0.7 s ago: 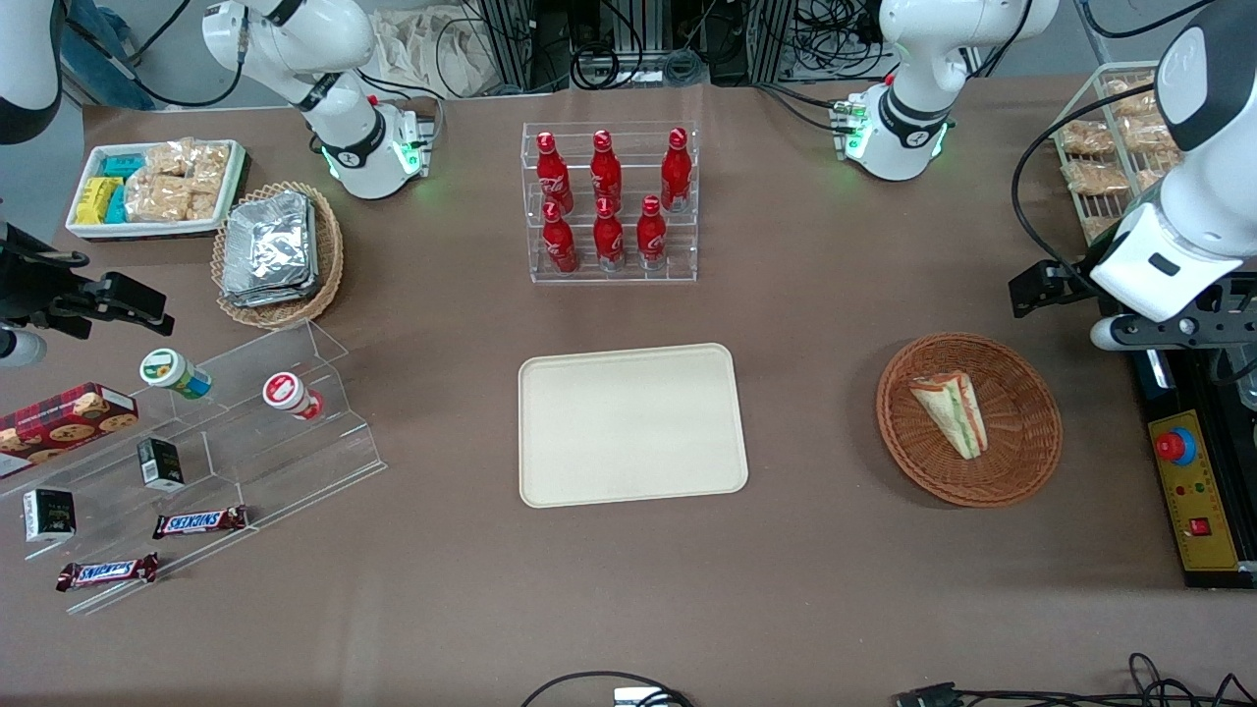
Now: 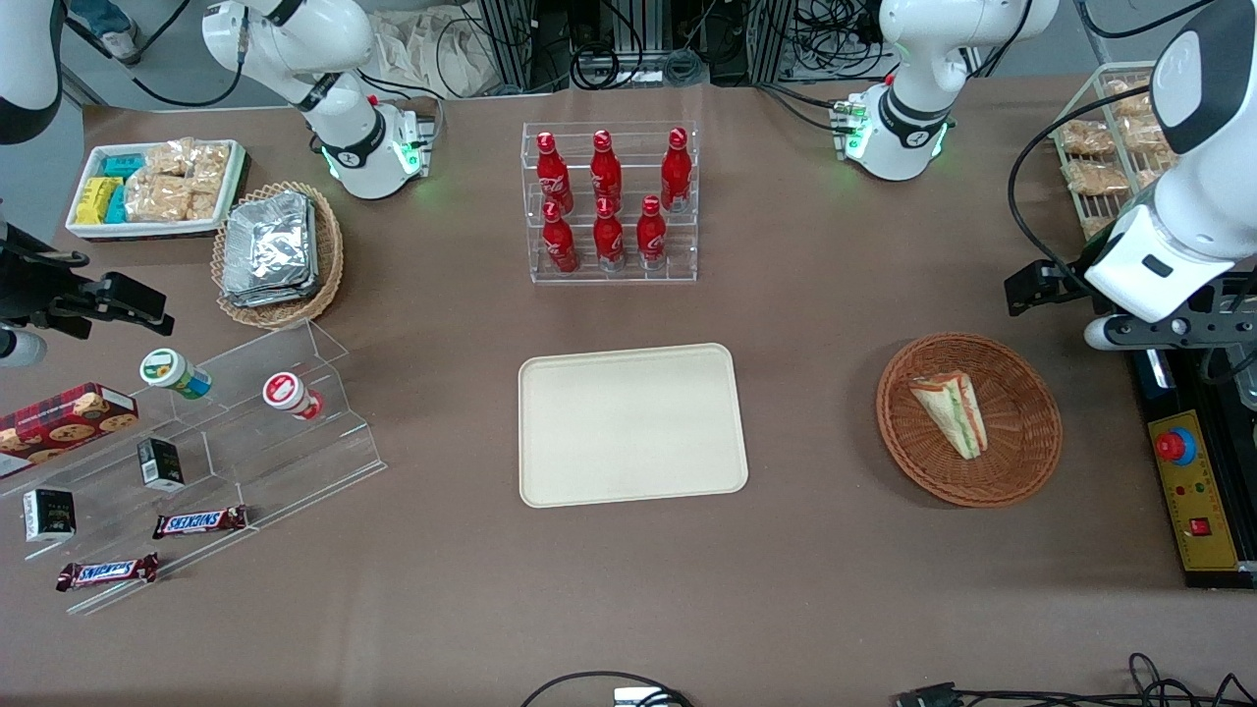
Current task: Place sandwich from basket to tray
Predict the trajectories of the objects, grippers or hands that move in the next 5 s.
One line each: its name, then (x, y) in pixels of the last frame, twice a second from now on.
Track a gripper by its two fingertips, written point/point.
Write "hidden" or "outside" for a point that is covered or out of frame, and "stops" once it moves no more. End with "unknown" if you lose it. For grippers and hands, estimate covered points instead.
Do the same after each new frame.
wrapped triangular sandwich: (953, 412) (953, 412) (953, 412) (953, 412) (953, 412) (953, 412) (953, 412) (953, 412) (964, 409) (933, 398) (836, 392)
gripper: (1014, 310)/(1092, 307) (1017, 310)/(1094, 307) (1002, 342)/(1072, 338) (977, 400)/(1036, 390) (960, 418)/(1010, 399) (940, 428)/(985, 406) (927, 422)/(971, 401) (929, 414)/(958, 400) (942, 414)/(958, 406) (935, 401)/(953, 395) (805, 398)/(825, 394)

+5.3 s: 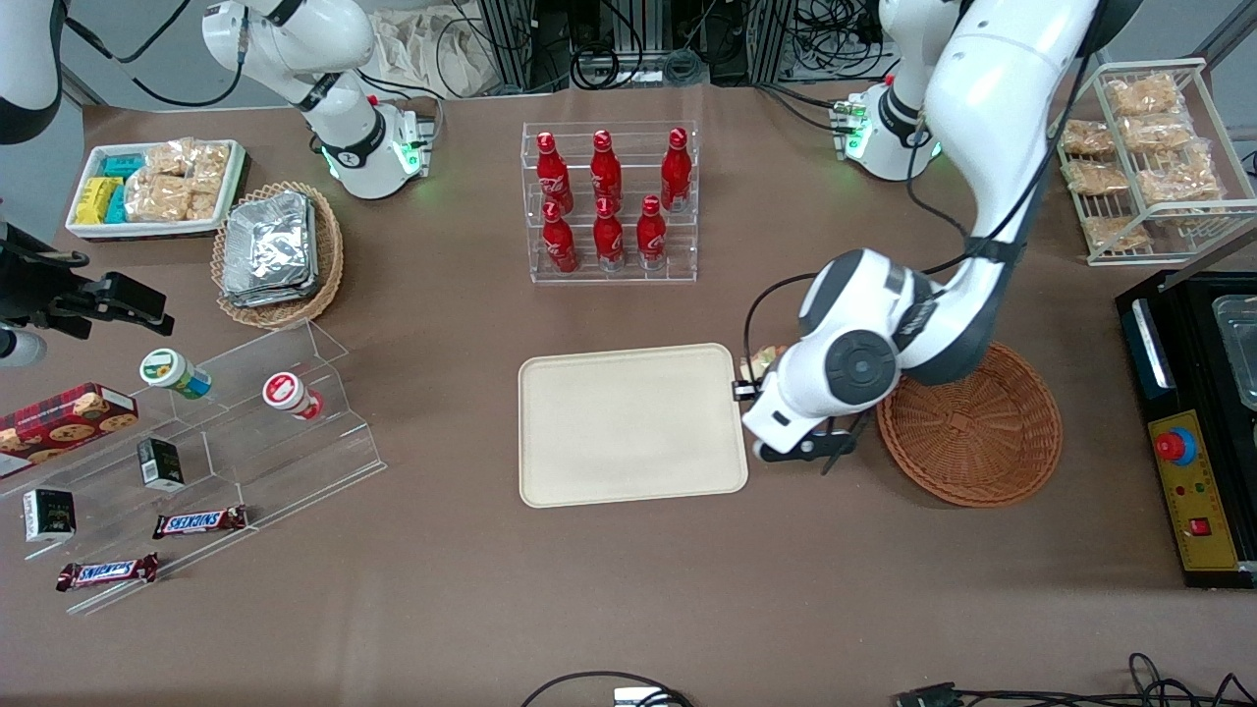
wrapped triangular sandwich: (770, 391) (729, 401) (717, 408) stops
gripper: (757, 394)/(777, 392) (714, 401)/(733, 400) (705, 402)/(724, 402) (695, 409)/(741, 410) (744, 432)/(802, 428) (931, 367)/(1005, 365) (1095, 298)/(1179, 302) (1072, 291)/(1153, 294) (1058, 281)/(1141, 284) (1014, 287)/(1095, 289) (1007, 290)/(1087, 291)

